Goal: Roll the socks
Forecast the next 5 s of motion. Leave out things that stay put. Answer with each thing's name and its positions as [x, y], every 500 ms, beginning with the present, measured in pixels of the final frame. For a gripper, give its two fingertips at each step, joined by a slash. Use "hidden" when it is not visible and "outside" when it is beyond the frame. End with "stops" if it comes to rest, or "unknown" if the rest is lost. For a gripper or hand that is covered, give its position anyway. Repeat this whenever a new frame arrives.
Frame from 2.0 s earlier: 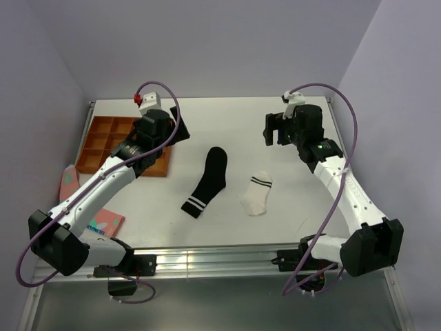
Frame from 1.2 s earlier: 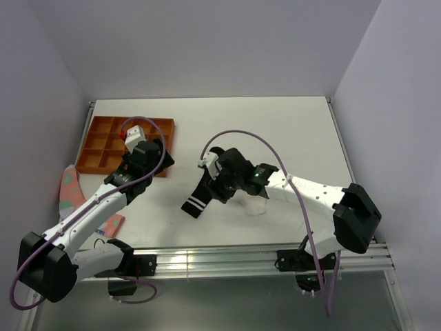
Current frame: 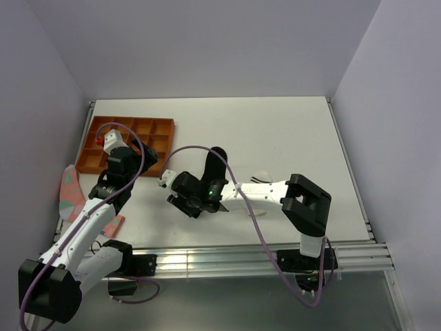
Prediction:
robot's left gripper: [138, 161]/[153, 150] [138, 160]/[153, 149] [137, 159]/[152, 148] [138, 161]/[152, 150] [139, 162]/[153, 151] [139, 163]/[153, 152] [141, 168]/[154, 158] [150, 177]/[159, 170] [165, 179]/[171, 177] [186, 185]/[192, 186] [198, 189]/[203, 191]
robot's right gripper: [183, 208]/[188, 200] [186, 211]/[192, 201] [189, 214]/[195, 204] [190, 213]/[196, 204] [191, 213]/[198, 203] [191, 214]/[197, 205] [192, 213]/[194, 210] [198, 209]/[198, 208] [200, 202]/[200, 202] [206, 206]/[206, 206] [207, 204]/[207, 204]

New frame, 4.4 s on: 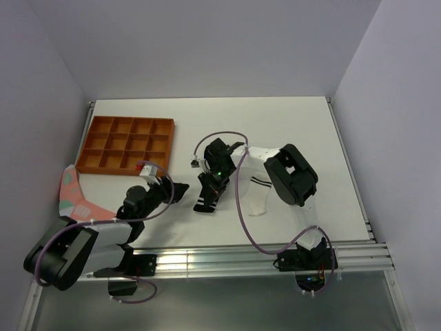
black sock with white stripes: [213, 177] [214, 177] [215, 175] [215, 174] [216, 174] [216, 174] [216, 174] [216, 174] [216, 172] [217, 169] [218, 168]
robot's left gripper: [182, 184]/[188, 184] [197, 188]/[203, 190] [199, 191]/[205, 193] [200, 194]/[206, 197] [201, 195]/[207, 197] [201, 194]/[207, 197] [201, 195]/[207, 198] [204, 195]/[207, 197] [208, 195]/[208, 195] [209, 191]/[209, 191] [209, 189]/[209, 189]
robot's right gripper: [205, 206]/[205, 206] [207, 204]/[207, 204] [208, 202]/[208, 202] [210, 200]/[210, 200] [210, 199]/[210, 199] [211, 199]/[211, 199] [211, 199]/[211, 199] [211, 199]/[211, 199] [214, 198]/[214, 198] [214, 185]/[219, 183] [223, 189]/[228, 185]

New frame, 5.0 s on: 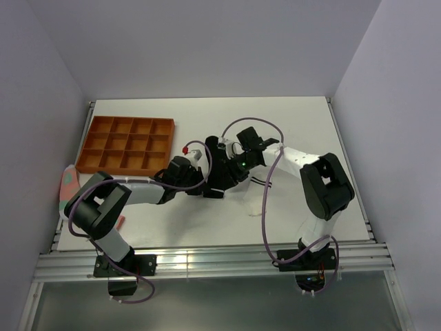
robot's left gripper: [209, 189]/[209, 189] [210, 189]/[210, 189] [211, 188]/[211, 188] [210, 188]/[212, 188] [200, 190]/[209, 190] [201, 189]/[211, 191] [204, 188]/[212, 190] [207, 189]/[210, 190] [212, 188]/[212, 188] [208, 191]/[208, 191] [205, 196]/[205, 196]
robot's right gripper: [223, 189]/[228, 185] [215, 195]/[222, 188] [218, 196]/[223, 191] [221, 194]/[221, 194] [221, 194]/[221, 194] [221, 194]/[221, 194] [221, 195]/[222, 195] [221, 195]/[222, 195] [221, 194]/[225, 192] [232, 179]/[239, 176] [233, 182]/[237, 177]

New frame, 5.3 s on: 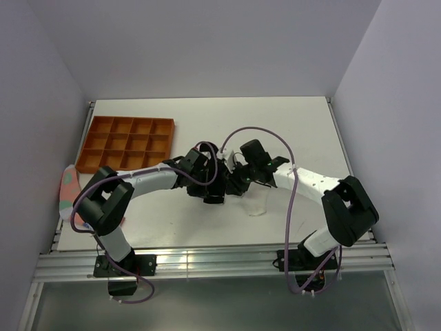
black sock with white stripes: [216, 172] [217, 173] [218, 173] [220, 173] [221, 173] [221, 173] [221, 173] [221, 173] [222, 173] [225, 172] [228, 172]
robot's left gripper: [208, 197]/[208, 197] [210, 198]/[210, 198] [209, 198]/[209, 198] [210, 198]/[211, 198] [211, 198]/[211, 198] [211, 198]/[211, 198] [211, 198]/[211, 198] [211, 198]/[211, 198] [212, 198]/[212, 198] [207, 197]/[212, 196] [208, 190]/[214, 188]
robot's right gripper: [226, 193]/[228, 187] [214, 199]/[215, 193] [213, 197]/[215, 191] [230, 193]/[232, 186] [230, 201]/[230, 195] [223, 209]/[222, 201] [222, 205]/[220, 197] [221, 204]/[219, 197] [222, 203]/[222, 200] [230, 199]/[230, 196] [235, 197]/[235, 196]

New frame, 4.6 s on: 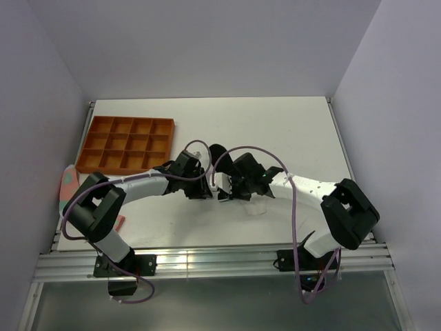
black sock with white stripes: [226, 172] [228, 172] [231, 172] [232, 172] [232, 172] [232, 171] [233, 170] [234, 168] [230, 167] [227, 172] [226, 177]
white sock with black stripes: [257, 194] [257, 194] [258, 194] [258, 194] [258, 194] [258, 194] [260, 194] [265, 194] [271, 194] stops
robot's left gripper: [206, 197]/[212, 195] [209, 189]/[215, 188] [221, 180]/[227, 182] [232, 187]/[237, 190] [233, 191]/[237, 193] [234, 191]/[237, 193] [239, 189]/[240, 189] [239, 185]/[239, 185] [232, 184]/[233, 184] [228, 189]/[228, 189] [227, 198]/[227, 198]
robot's right gripper: [232, 197]/[232, 195] [236, 196]/[236, 194] [240, 195]/[241, 194] [241, 196]/[241, 195] [241, 195]/[241, 195] [241, 193]/[241, 193] [241, 193]/[245, 191] [248, 186]/[253, 183] [256, 187]/[262, 184] [260, 176]/[264, 171] [241, 198]/[242, 188]

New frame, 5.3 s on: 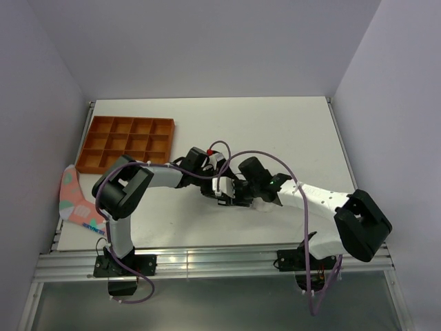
robot's left gripper: [226, 200]/[227, 200] [226, 200]/[227, 200] [226, 200]/[226, 200] [223, 202]/[225, 201] [218, 198]/[221, 197] [210, 197]/[213, 196] [215, 194]/[220, 195] [224, 190]/[229, 193] [227, 194]/[232, 198] [228, 196]/[231, 198] [232, 195]/[232, 195]
robot's right gripper: [232, 202]/[232, 192] [230, 207]/[228, 197] [230, 203]/[229, 198] [230, 205]/[230, 202] [232, 204]/[232, 202] [235, 203]/[235, 201] [234, 202]/[234, 201] [234, 203]/[234, 202] [235, 201]/[235, 201] [235, 202]/[236, 201] [235, 201]/[239, 197]

